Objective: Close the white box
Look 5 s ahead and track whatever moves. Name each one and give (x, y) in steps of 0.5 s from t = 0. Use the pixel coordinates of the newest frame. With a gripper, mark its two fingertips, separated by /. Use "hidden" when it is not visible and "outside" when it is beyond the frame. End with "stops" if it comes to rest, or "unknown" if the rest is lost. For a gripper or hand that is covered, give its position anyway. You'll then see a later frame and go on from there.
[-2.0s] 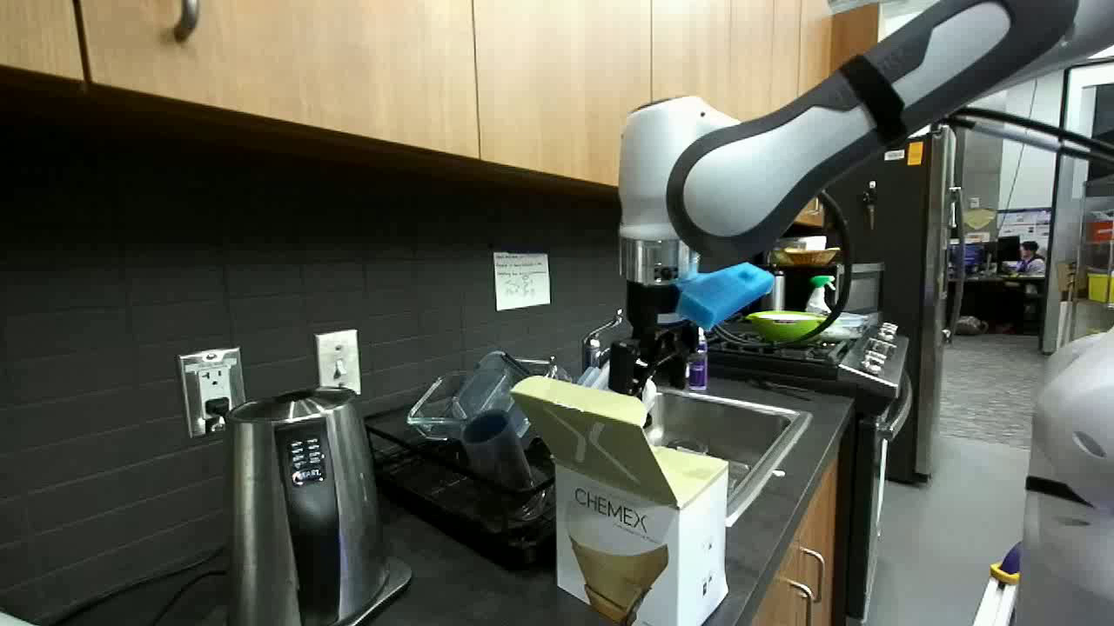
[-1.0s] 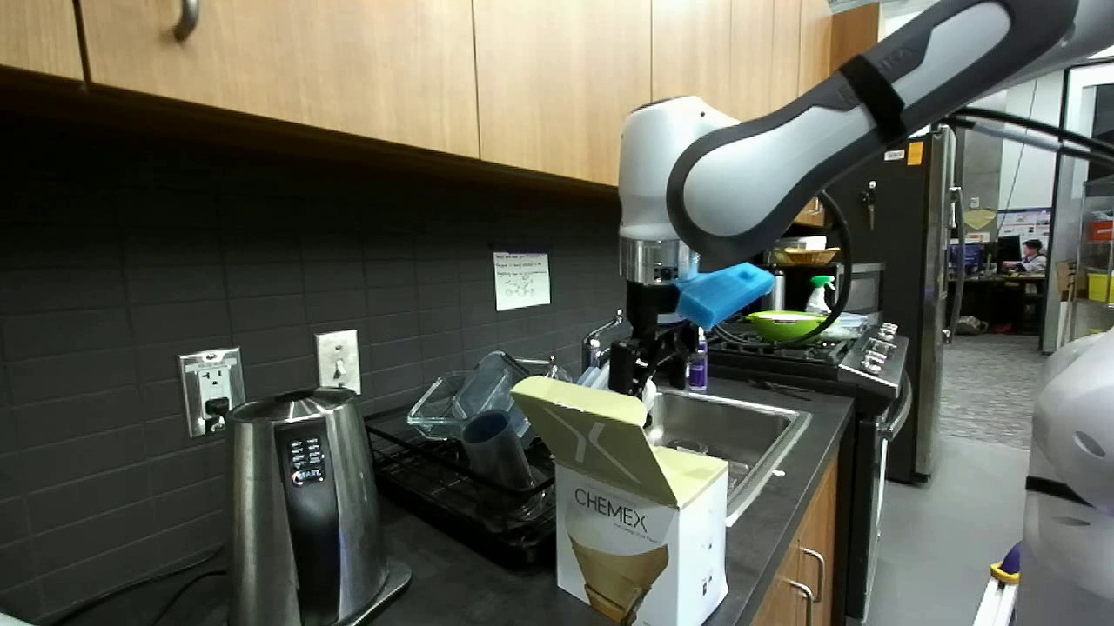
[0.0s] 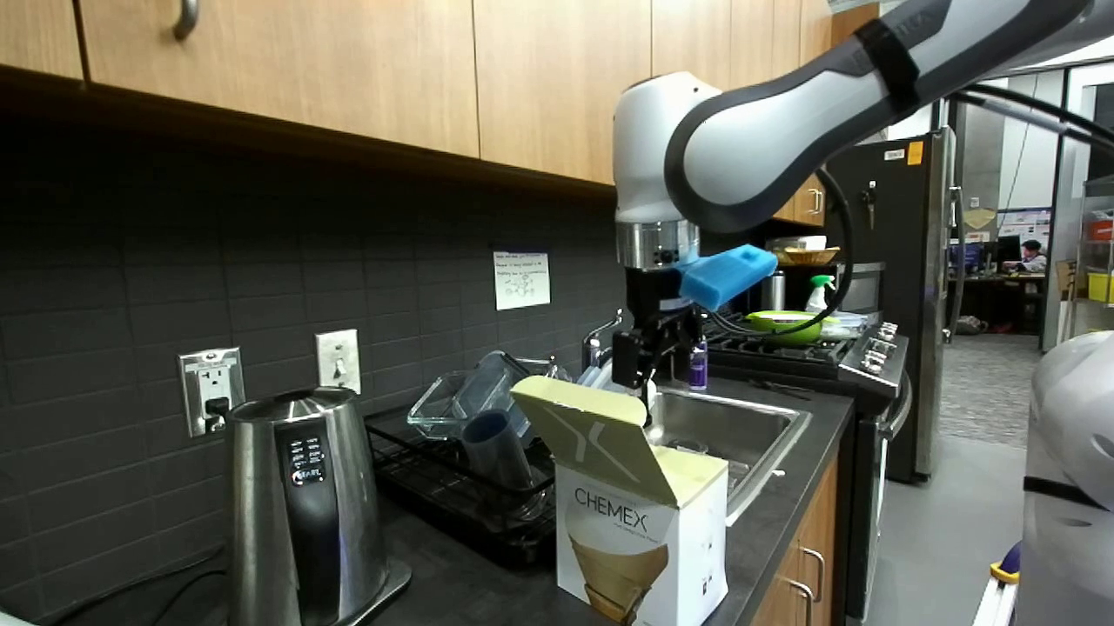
gripper: (680, 381)/(641, 410) (670, 360)/(630, 386) (657, 340)/(616, 362) (637, 322)/(598, 343) (609, 324)/(571, 349) (577, 336)/(539, 368) (552, 355)/(517, 392) (543, 385)/(508, 432) (544, 411)/(510, 464) (554, 427)/(523, 481) (564, 428)/(533, 478)

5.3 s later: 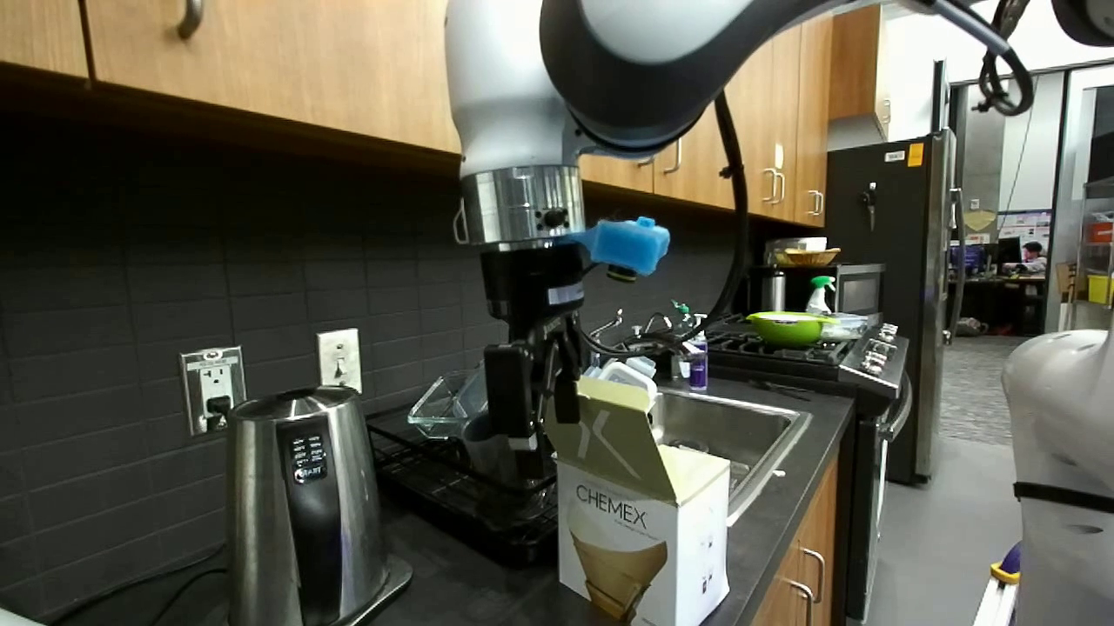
gripper: (566, 422)/(535, 471) (581, 402)/(552, 446) (608, 390)/(581, 431) (633, 392)/(608, 433) (652, 400)/(628, 440) (673, 408)/(649, 448) (674, 423)/(646, 461) (676, 432)/(647, 468) (678, 440)/(648, 476) stops

